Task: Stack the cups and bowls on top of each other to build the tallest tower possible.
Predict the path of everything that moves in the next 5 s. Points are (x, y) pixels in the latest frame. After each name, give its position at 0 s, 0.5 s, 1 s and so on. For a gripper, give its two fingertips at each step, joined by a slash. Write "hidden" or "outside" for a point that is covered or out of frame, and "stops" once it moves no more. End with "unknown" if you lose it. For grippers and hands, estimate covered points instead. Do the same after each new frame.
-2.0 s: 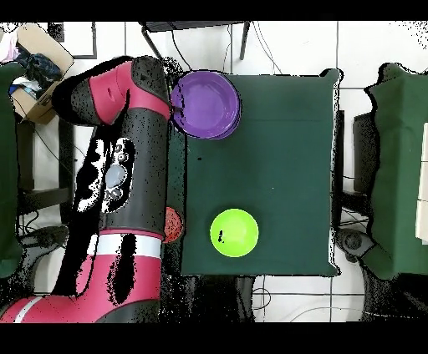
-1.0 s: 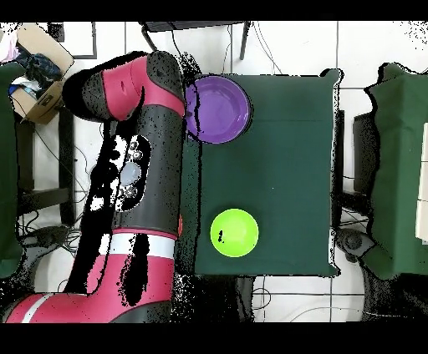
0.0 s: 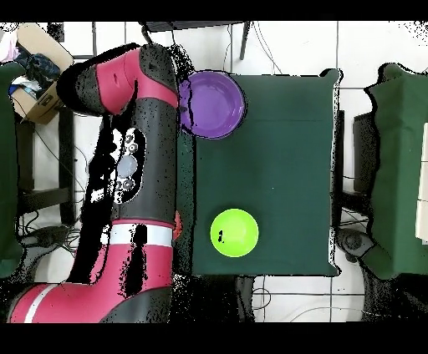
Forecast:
purple bowl: (211, 105) (207, 104) (204, 102) (203, 101) (204, 100) (207, 94) (211, 88) (214, 86) (215, 87) (215, 87) (218, 91)
gripper: (183, 108)/(183, 108) (180, 109)/(180, 109) (178, 106)/(178, 106) (178, 106)/(178, 106) (178, 105)/(178, 105) (180, 99)/(180, 99) (184, 91)/(184, 91) (188, 90)/(188, 90) (188, 91)/(188, 91) (189, 91)/(189, 91) (192, 94)/(192, 94)

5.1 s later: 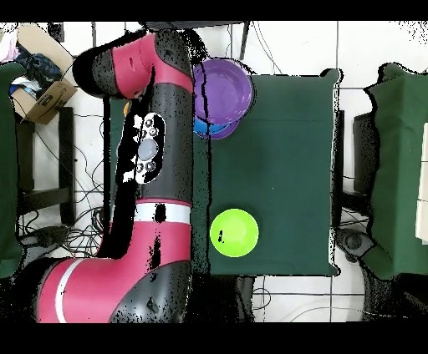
purple bowl: (219, 92) (222, 95) (222, 95) (223, 100) (224, 105) (225, 110) (225, 112) (224, 112) (221, 112) (219, 112) (217, 112)
gripper: (192, 95)/(192, 95) (195, 97)/(195, 97) (195, 98)/(195, 98) (196, 103)/(196, 103) (198, 110)/(198, 110) (199, 113)/(199, 113) (198, 115)/(198, 115) (198, 115)/(198, 115) (195, 115)/(195, 115) (192, 116)/(192, 116) (191, 117)/(191, 117)

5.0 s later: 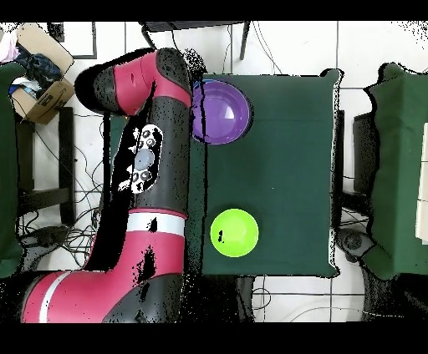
purple bowl: (217, 112) (216, 113) (215, 111) (213, 107) (211, 104) (211, 103) (211, 102) (211, 100) (210, 99) (209, 98) (209, 95)
gripper: (192, 116)/(192, 116) (190, 117)/(190, 117) (189, 117)/(189, 117) (187, 111)/(187, 111) (185, 108)/(185, 108) (185, 107)/(185, 107) (185, 106)/(185, 106) (184, 104)/(184, 104) (184, 102)/(184, 102) (184, 102)/(184, 102) (183, 98)/(183, 98)

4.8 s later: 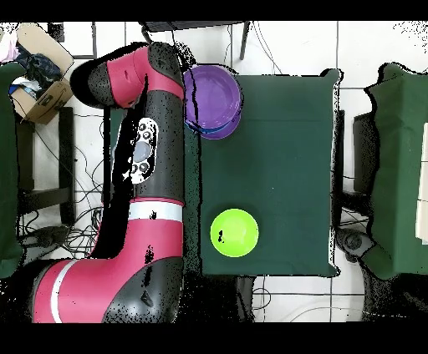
purple bowl: (209, 97) (209, 92) (204, 90) (197, 71) (186, 53) hidden hidden (158, 81) hidden hidden hidden
blue bowl: (209, 105) (208, 102) (204, 94) (198, 79) (194, 54) (232, 66) hidden hidden hidden hidden hidden
blue cup: hidden hidden hidden (208, 103) (205, 105) (202, 107) (203, 107) (215, 107) (220, 108) (213, 108) (210, 106)
gripper: (183, 99)/(183, 99) (183, 95)/(183, 95) (176, 94)/(188, 91) (176, 90)/(187, 86) (181, 92)/(192, 88) (180, 88)/(192, 85) (149, 88)/(162, 85) (91, 80)/(108, 78) (81, 62)/(99, 61) (101, 67)/(117, 66) (108, 72)/(123, 73)

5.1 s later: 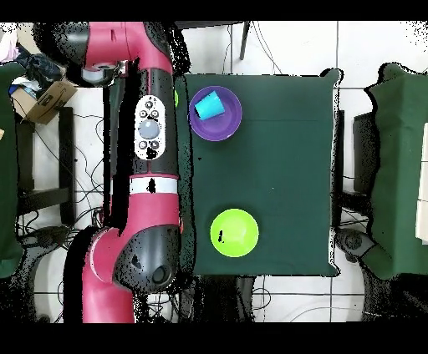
gripper: (109, 72)/(124, 73) (124, 75)/(138, 76) (146, 84)/(160, 86) (160, 87)/(173, 89) (168, 88)/(181, 90) (175, 90)/(188, 91) (177, 98)/(190, 100) (178, 103)/(182, 103) (176, 101)/(176, 101) (177, 100)/(177, 100) (180, 106)/(180, 106)

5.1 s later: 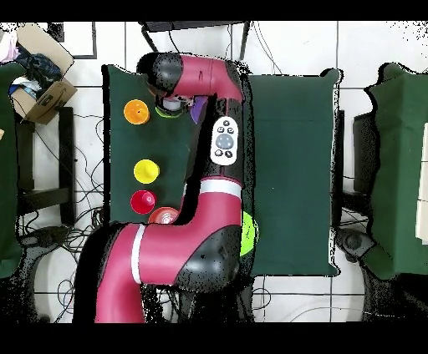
green cup: (168, 106) (169, 102) (167, 98) (169, 100) (168, 100) (162, 93) (161, 83) (173, 77) (184, 73) (188, 73) (189, 77)
gripper: (181, 106)/(181, 106) (181, 101)/(181, 101) (180, 98)/(180, 98) (181, 101)/(181, 101) (180, 100)/(180, 100) (175, 93)/(175, 93) (176, 84)/(176, 84) (188, 78)/(188, 78) (199, 72)/(199, 72) (201, 73)/(201, 73) (203, 79)/(203, 79)

